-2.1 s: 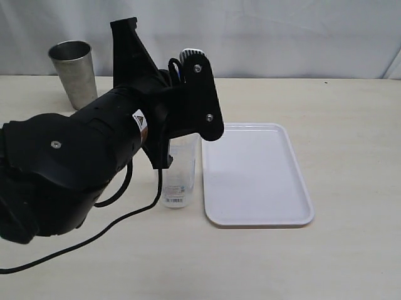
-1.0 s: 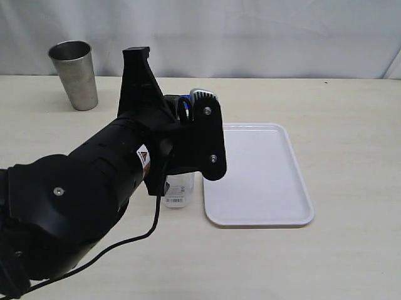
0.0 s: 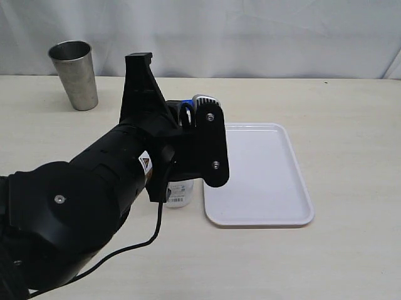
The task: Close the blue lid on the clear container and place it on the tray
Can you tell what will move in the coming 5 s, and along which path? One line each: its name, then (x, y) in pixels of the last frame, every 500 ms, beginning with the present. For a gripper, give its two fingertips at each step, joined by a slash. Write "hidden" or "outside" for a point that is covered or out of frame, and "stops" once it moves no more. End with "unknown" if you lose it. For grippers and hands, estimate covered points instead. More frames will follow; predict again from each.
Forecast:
blue lid: (177, 118) (176, 123) (175, 125) (172, 126) (173, 127) (173, 128) (171, 128) stops
robot's left gripper: (176, 109)/(176, 111) (177, 121)/(177, 123) (177, 135)/(177, 136) (177, 149)/(178, 151) (176, 150)/(177, 151) (176, 153)/(177, 154) (174, 155)/(174, 157) (170, 149)/(172, 164) (162, 139)/(167, 175) (143, 131)/(155, 170) (133, 118)/(133, 118)

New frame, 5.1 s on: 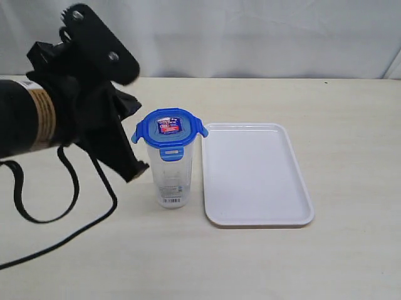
robot's left gripper: (138, 103)/(138, 103) (153, 16)/(153, 16) (143, 55)/(143, 55) (134, 90)/(134, 90) (117, 124)/(117, 125) (119, 139)/(119, 139) (138, 157)/(138, 157) (133, 150)/(133, 150) (136, 147)/(136, 147) (138, 145)/(138, 145) (135, 149)/(135, 149)
robot's right gripper: outside outside outside outside (348, 70)/(350, 69) (251, 96)/(252, 95) (233, 104)/(234, 103) (219, 108)/(221, 107) (213, 105)/(214, 104) (213, 105)/(214, 104) (208, 102)/(209, 101)

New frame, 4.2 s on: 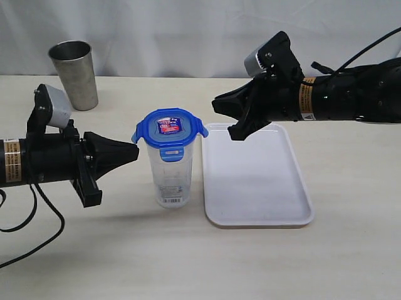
robot's left gripper: (138, 152)/(138, 152) (138, 146)/(138, 146) (135, 149)/(135, 149) (135, 147)/(135, 147) (134, 141)/(134, 141) (133, 136)/(133, 136) (136, 139)/(136, 139) (108, 127)/(108, 127) (117, 168)/(117, 168) (133, 168)/(140, 187) (152, 148)/(171, 190)
robot's right gripper: (213, 105)/(214, 104) (213, 105)/(214, 104) (203, 91)/(204, 89) (167, 118)/(169, 116) stops

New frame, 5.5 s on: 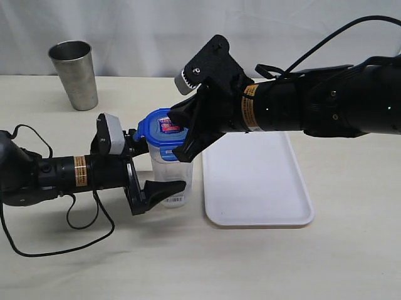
robot's left gripper: (171, 145)/(186, 185) (178, 146)/(193, 187) (185, 148)/(200, 190) (185, 145)/(201, 187) (186, 149)/(199, 179) stops
robot's right gripper: (169, 117)/(170, 115) (169, 117)/(170, 115) (169, 117)/(170, 115) (169, 117)/(170, 115) (169, 117)/(170, 115) (233, 38)/(262, 29) (236, 70)/(258, 76) (184, 121)/(209, 123) (184, 129)/(203, 131) (174, 133)/(192, 138) (173, 136)/(189, 141)

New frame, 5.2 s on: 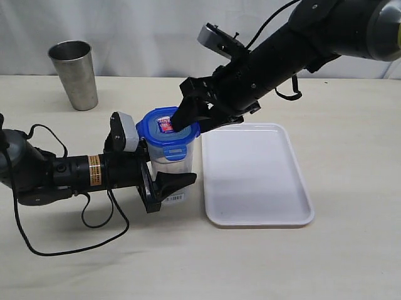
blue lid: (169, 128) (170, 128) (170, 128) (170, 132) (168, 139) (170, 160) (168, 169) (168, 173) (167, 175) (170, 153) (177, 143)
clear container: (171, 164) (172, 164) (172, 165) (170, 165) (167, 164) (163, 167) (161, 170) (161, 171) (161, 172) (163, 164) (164, 161)
robot's left gripper: (183, 150)/(197, 178) (184, 150)/(197, 179) (185, 151)/(197, 180) (182, 148)/(196, 176) (180, 144)/(194, 174) (183, 146)/(186, 186) (185, 151)/(187, 191) (186, 154)/(187, 194) (186, 155)/(187, 196) (182, 144)/(189, 181) (183, 144)/(189, 181)
robot's right gripper: (171, 130)/(197, 133) (179, 94)/(204, 85) (174, 162)/(179, 129) (180, 165)/(179, 136) (180, 160)/(179, 131) (167, 158)/(178, 120) (162, 172)/(167, 140) (163, 177)/(167, 146) (163, 180)/(168, 153) (180, 136)/(193, 112) (185, 144)/(187, 142)

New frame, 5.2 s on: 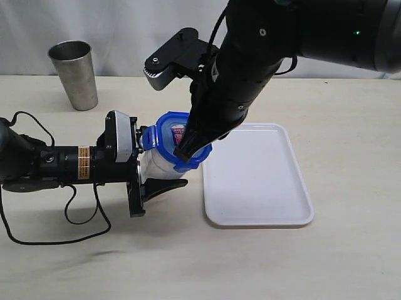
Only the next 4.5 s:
blue lid: (180, 139) (186, 139) (186, 138) (186, 138) (185, 134) (184, 130) (183, 131) (178, 131) (173, 113) (209, 86)
clear container: (164, 160) (165, 159) (164, 157) (164, 157) (163, 155) (162, 152) (162, 153) (165, 154) (166, 145) (195, 119)
robot's left gripper: (183, 145)/(188, 182) (182, 146)/(188, 182) (175, 146)/(183, 180) (175, 146)/(182, 180) (174, 145)/(182, 178) (171, 142)/(180, 175) (172, 142)/(181, 175) (180, 141)/(187, 176) (176, 131)/(189, 161) (209, 100)/(223, 129)
robot's right gripper: (202, 138)/(204, 135) (215, 139)/(217, 136) (151, 108)/(177, 101) (151, 130)/(179, 114) (151, 145)/(176, 130) (159, 149)/(174, 134) (142, 143)/(159, 126) (164, 77)/(172, 71) (306, 71)/(310, 68) outside

